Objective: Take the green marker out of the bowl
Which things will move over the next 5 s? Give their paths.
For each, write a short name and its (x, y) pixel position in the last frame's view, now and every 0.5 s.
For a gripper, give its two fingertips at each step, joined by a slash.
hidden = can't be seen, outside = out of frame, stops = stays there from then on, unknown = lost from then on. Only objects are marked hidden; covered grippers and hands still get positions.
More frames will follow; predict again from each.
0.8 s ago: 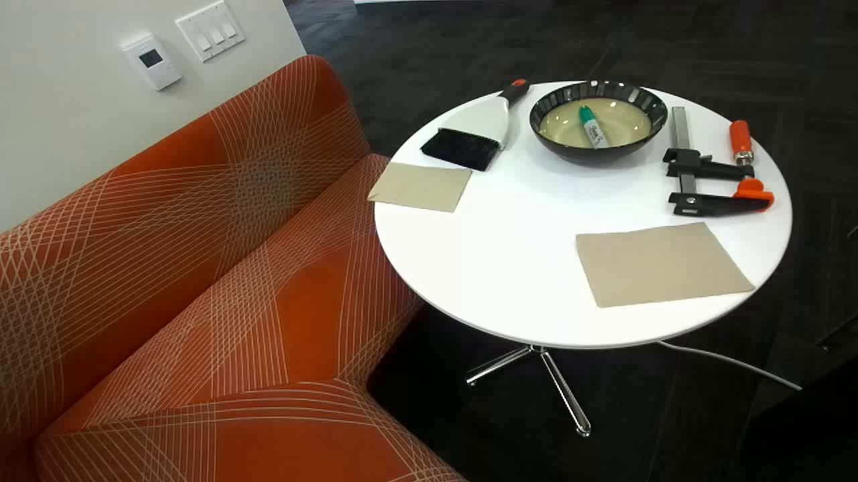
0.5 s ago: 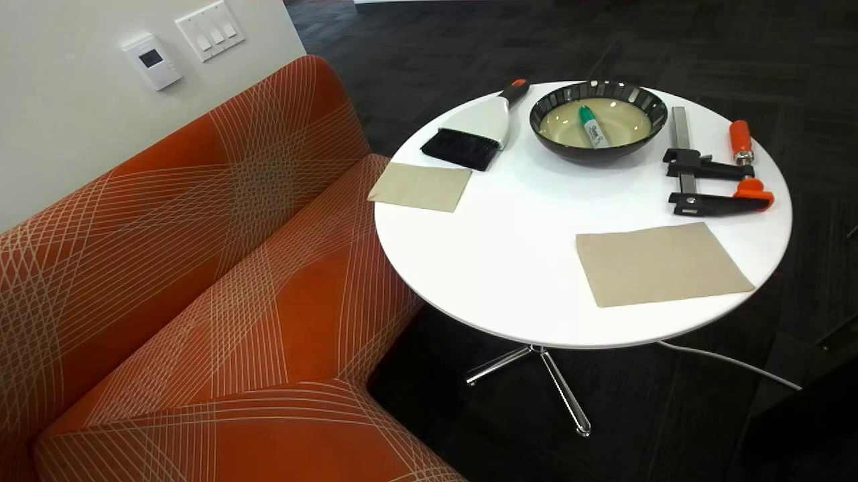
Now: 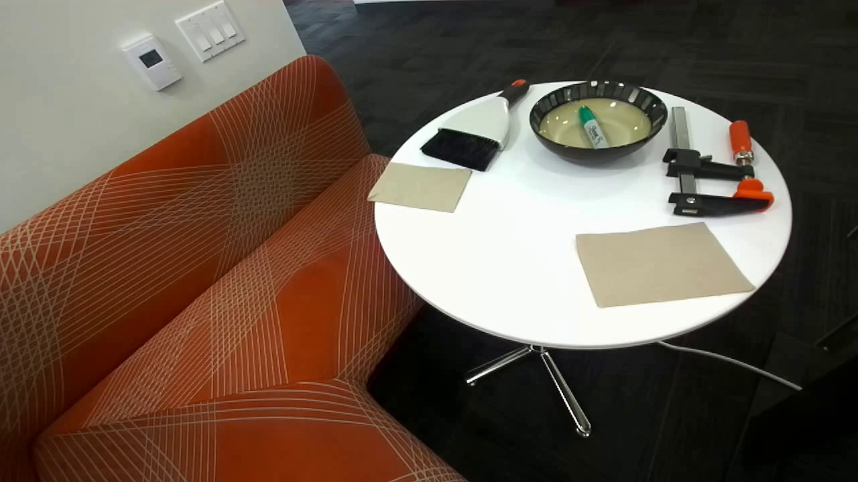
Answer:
gripper: outside outside outside outside/(605, 8) outside/(602, 8) (651, 26)/(586, 46) (628, 74)/(570, 88) (630, 95)/(575, 109) (624, 111)/(572, 123) (611, 126)/(577, 134) (592, 130)/(580, 134)

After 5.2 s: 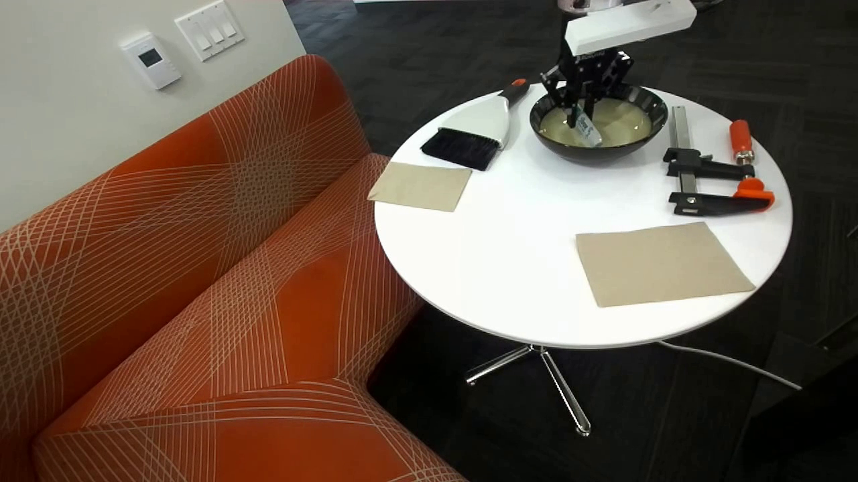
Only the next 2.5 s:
green-capped marker: (585, 126) (579, 150) (574, 175) (568, 202) (560, 256) (547, 291)
gripper: (587, 121)/(574, 124) (572, 77)/(558, 81) (559, 111)/(546, 118) (555, 196)/(545, 206) (546, 248)/(538, 261) (548, 258)/(534, 286)

